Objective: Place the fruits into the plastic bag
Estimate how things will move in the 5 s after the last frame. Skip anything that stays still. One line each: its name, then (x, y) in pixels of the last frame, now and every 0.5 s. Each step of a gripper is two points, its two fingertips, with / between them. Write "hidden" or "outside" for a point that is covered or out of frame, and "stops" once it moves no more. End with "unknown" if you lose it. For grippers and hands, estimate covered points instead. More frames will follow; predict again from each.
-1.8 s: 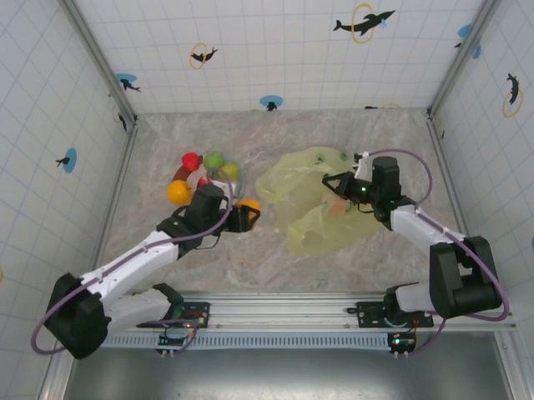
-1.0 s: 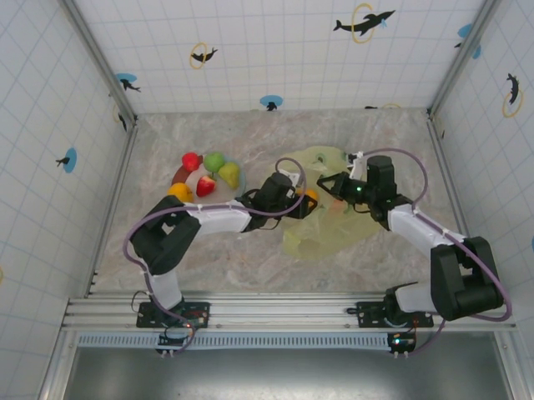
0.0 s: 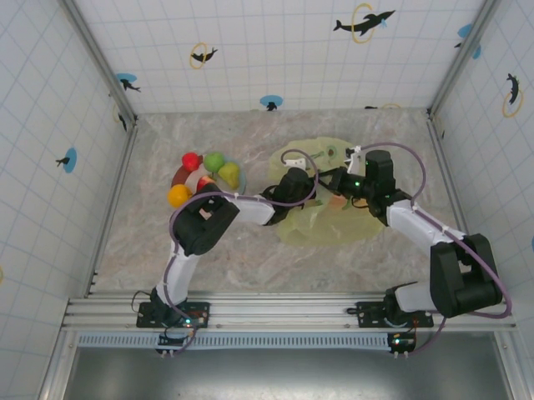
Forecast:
small orange: (310, 198) (317, 195) (322, 192) (324, 192) (322, 192) (314, 202) (318, 215) (307, 214) (304, 215) stops
yellow-green plastic bag: (324, 193) (324, 193) (324, 197) (324, 198) (327, 196) (323, 190) (318, 197) (313, 201) stops
pink peach: (336, 202) (337, 202) (341, 203) (342, 203) (344, 203) (335, 210) (329, 216) (329, 209) stops
robot's left gripper: (315, 181)/(333, 178) (307, 188)/(328, 188) (288, 203)/(308, 209) (273, 216)/(293, 217) (300, 211)/(302, 211) (303, 207)/(303, 207) (285, 216)/(289, 217) (244, 205)/(262, 208) (170, 191)/(198, 183) (165, 203)/(190, 192) (173, 202)/(190, 192)
robot's right gripper: (314, 176)/(314, 177) (314, 178)/(314, 178) (323, 182)/(323, 182) (324, 184)/(324, 184) (325, 184)/(325, 184) (340, 164)/(340, 164) (330, 178)/(330, 178) (325, 174)/(325, 174) (323, 174)/(323, 174) (322, 177)/(322, 177) (321, 179)/(322, 179)

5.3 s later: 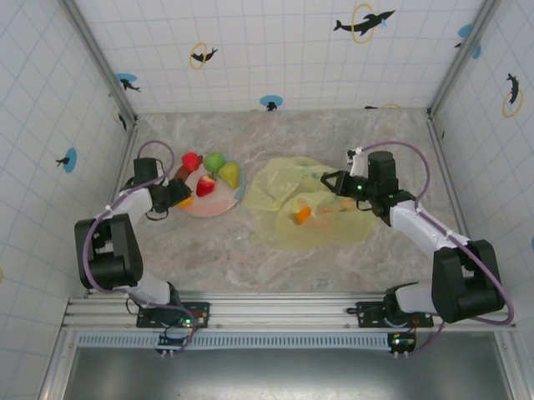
large yellow-orange fruit: (181, 197) (220, 208) (258, 220) (286, 207) (301, 192) (306, 185) (312, 185) (316, 185) stops
robot's left gripper: (173, 201)/(189, 191) (206, 203)/(223, 199) (258, 227)/(274, 229) (272, 207)/(288, 208) (295, 192)/(312, 192) (304, 191)/(323, 189) (301, 187)/(323, 187) (273, 198)/(294, 203) (235, 191)/(257, 196) (189, 181)/(217, 180) (187, 188)/(214, 189)

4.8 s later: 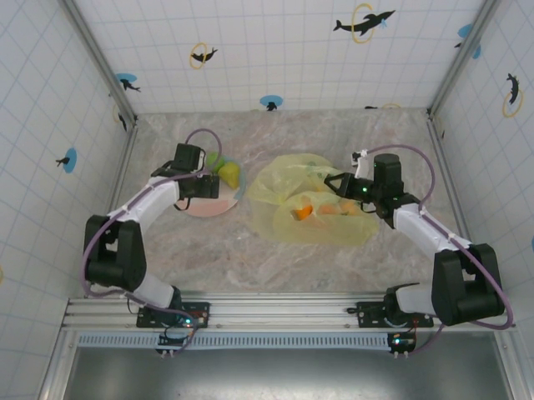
red strawberry: hidden (204, 188) (198, 190) (222, 201) (247, 211) (269, 214) (286, 204) (304, 194) (309, 200) (310, 205) (310, 204)
robot's left gripper: (187, 187)/(215, 188) (189, 188)/(215, 189) (190, 189)/(209, 188) (191, 185)/(206, 183) (232, 195)/(246, 197) (266, 213)/(279, 216) (298, 200)/(311, 203) (303, 196)/(318, 196) (302, 192)/(321, 192) (290, 196)/(311, 200) (259, 195)/(280, 201)
robot's right gripper: (325, 180)/(325, 180) (325, 181)/(325, 181) (325, 182)/(325, 182) (325, 183)/(325, 183) (325, 184)/(325, 184) (320, 183)/(320, 183) (313, 184)/(313, 184) (314, 178)/(315, 178) (317, 177)/(317, 177) (320, 178)/(320, 178) (322, 178)/(322, 178)

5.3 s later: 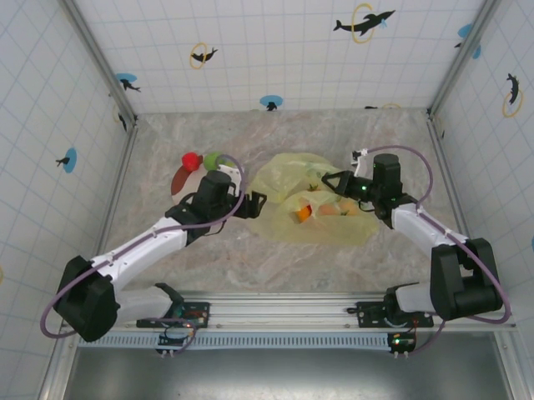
round red fruit: (191, 161) (191, 161) (191, 162) (191, 162) (191, 163) hidden (207, 156) (233, 177) (260, 199) (284, 211) (298, 208)
robot's left gripper: (242, 193)/(265, 197) (176, 174)/(202, 164) (168, 165)/(191, 152) (181, 166)/(199, 155) (186, 167)/(198, 160) (175, 157)/(188, 150) (202, 161)/(216, 157) (257, 208)/(269, 210) (267, 216)/(279, 218) (285, 215)/(297, 218) (300, 206)/(311, 211)

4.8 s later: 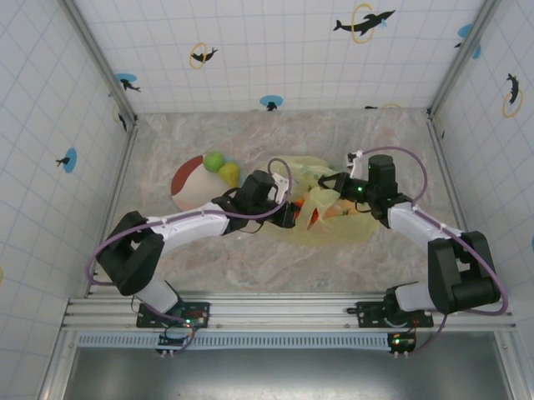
round red fruit: (295, 208) (302, 209) (307, 223) (310, 225) stops
robot's left gripper: (296, 212)/(307, 216) (311, 210)/(321, 216) (319, 221)/(329, 227) (320, 218)/(332, 225) (316, 219)/(331, 226) (295, 204)/(312, 212) (266, 197)/(284, 204) (252, 200)/(269, 208) (207, 178)/(227, 174) (190, 170)/(213, 158) (199, 160)/(221, 148)

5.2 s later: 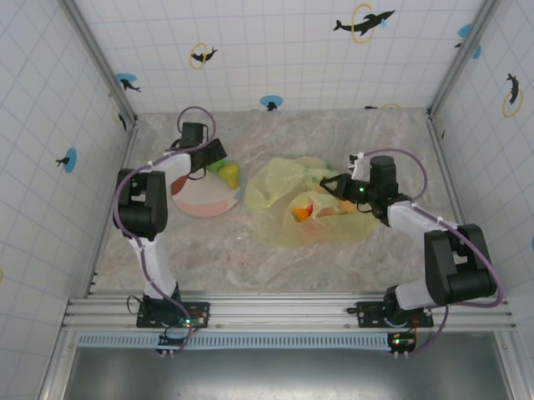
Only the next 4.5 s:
green apple: (214, 162) (214, 162) (202, 162) (217, 187) (252, 218) (273, 213) (295, 206) (303, 211) (308, 216) (310, 217)
robot's left gripper: (202, 161)/(223, 150) (206, 163)/(223, 154) (196, 164)/(211, 156) (197, 177)/(213, 170) (245, 225)/(261, 227) (265, 205)/(281, 208) (287, 197)/(303, 198) (306, 207)/(323, 208) (302, 208)/(323, 210) (286, 197)/(310, 201)

